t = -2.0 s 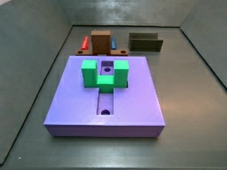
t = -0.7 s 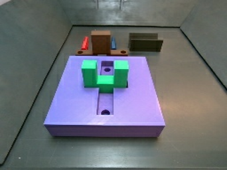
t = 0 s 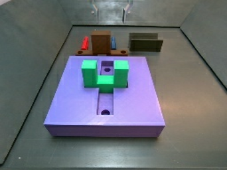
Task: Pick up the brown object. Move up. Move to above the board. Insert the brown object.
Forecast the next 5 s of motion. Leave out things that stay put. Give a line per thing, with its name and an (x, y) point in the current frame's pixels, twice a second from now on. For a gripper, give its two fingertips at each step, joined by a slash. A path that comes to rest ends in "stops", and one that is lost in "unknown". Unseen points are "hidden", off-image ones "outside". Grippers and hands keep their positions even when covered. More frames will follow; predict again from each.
brown T-shaped block with two holes: (101, 47) (101, 47) (101, 47) (101, 47) (101, 47) (101, 47) (101, 47) (99, 46) (99, 46) (99, 45) (100, 40)
gripper: (123, 22)/(98, 23) (119, 31)/(93, 31) (114, 32)/(88, 32) (112, 35)/(86, 34) (111, 38)/(85, 37) (110, 43)/(86, 42) (111, 46)/(86, 45) (105, 45)/(94, 44) (104, 45)/(93, 45) (104, 44)/(93, 44) (106, 42)/(94, 42)

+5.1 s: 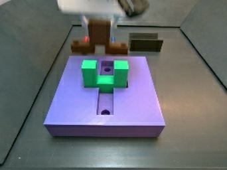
brown T-shaped block with two holes: (100, 38) (97, 13) hidden hidden hidden (115, 0) (113, 3) (112, 14) (109, 33) (107, 49) (107, 56)
gripper: (105, 36)/(93, 35) outside outside outside outside outside outside outside (105, 21)/(106, 13) (102, 36)/(104, 27) (96, 44)/(98, 35)

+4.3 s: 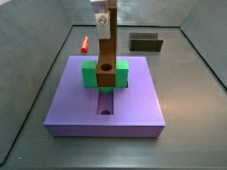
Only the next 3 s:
brown T-shaped block with two holes: (107, 46) (107, 53) (106, 60) (106, 67) (105, 73) (104, 77) (106, 83)
gripper: (104, 32)/(106, 23) (97, 42)/(100, 33) (99, 49)/(101, 40) (103, 56)/(105, 47) (102, 63)/(103, 54) (101, 69)/(102, 59) (104, 73)/(105, 63)

